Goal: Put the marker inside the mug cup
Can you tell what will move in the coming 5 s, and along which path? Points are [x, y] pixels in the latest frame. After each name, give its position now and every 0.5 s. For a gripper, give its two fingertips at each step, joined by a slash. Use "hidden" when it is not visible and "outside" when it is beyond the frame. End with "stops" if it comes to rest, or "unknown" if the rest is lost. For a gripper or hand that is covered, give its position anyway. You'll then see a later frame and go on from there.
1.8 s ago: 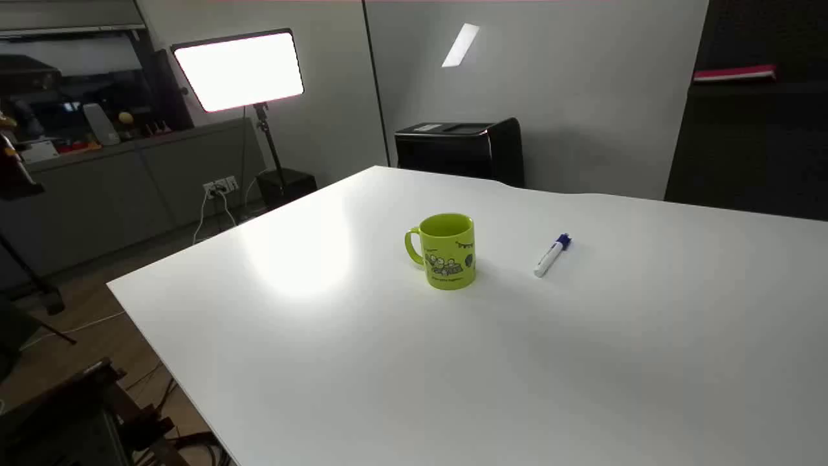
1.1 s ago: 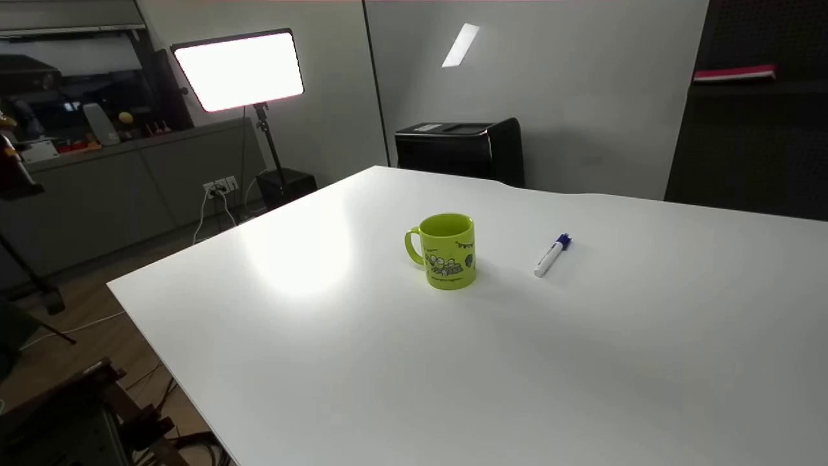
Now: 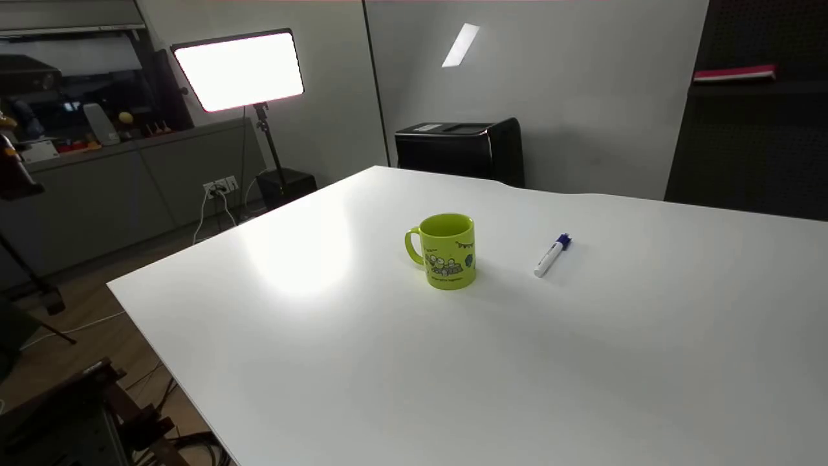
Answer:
gripper: outside outside [610, 127]/[457, 114] [617, 192]/[497, 168] [651, 177]/[545, 163] [669, 177]/[565, 164] [659, 184]/[557, 170] [569, 272]/[486, 254] [554, 306]/[483, 291] [540, 297]/[477, 286] [528, 285]/[471, 277]

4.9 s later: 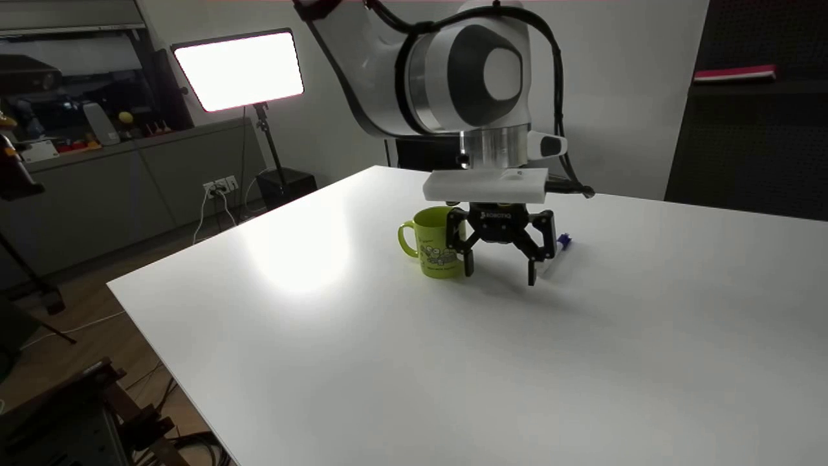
white marker with blue cap: [552, 255] [552, 255] [552, 255] [552, 255] [552, 255] [556, 256] [569, 258] [561, 255] [546, 231] [530, 206] [507, 186]
gripper: [530, 284]/[472, 276] [545, 295]/[487, 286] [577, 287]/[518, 280] [585, 271]/[529, 266] [590, 266]/[535, 260] [580, 268]/[541, 264] [579, 269]/[565, 268] [570, 267]/[555, 266] [559, 238]/[545, 238] [535, 218]/[520, 219] [514, 196]/[498, 197]

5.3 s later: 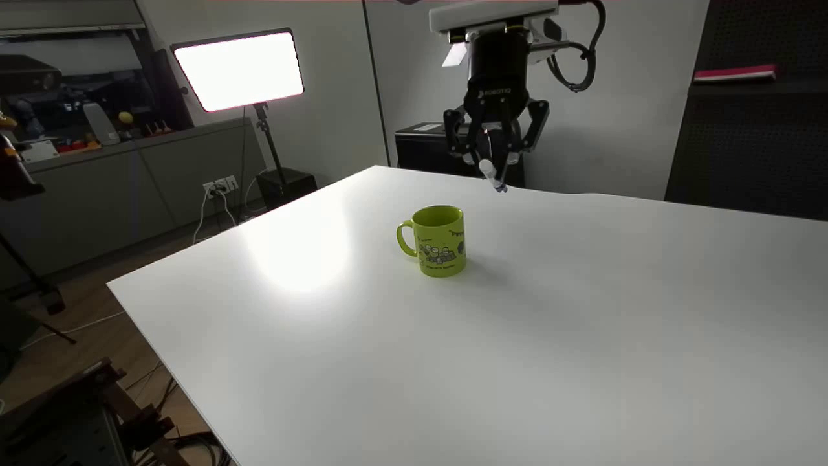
white marker with blue cap: [493, 176] [465, 186] [437, 195] [429, 208] [426, 222] [429, 232] [434, 236] [440, 238] stops
gripper: [500, 186]/[484, 186] [462, 191]/[446, 190] [443, 205]/[427, 203] [432, 214]/[417, 212] [428, 227]/[413, 224] [430, 237]/[415, 235] [437, 237]/[422, 234] [447, 234]/[411, 229] [467, 215]/[412, 210] [492, 164]/[438, 166] [519, 128]/[466, 136]

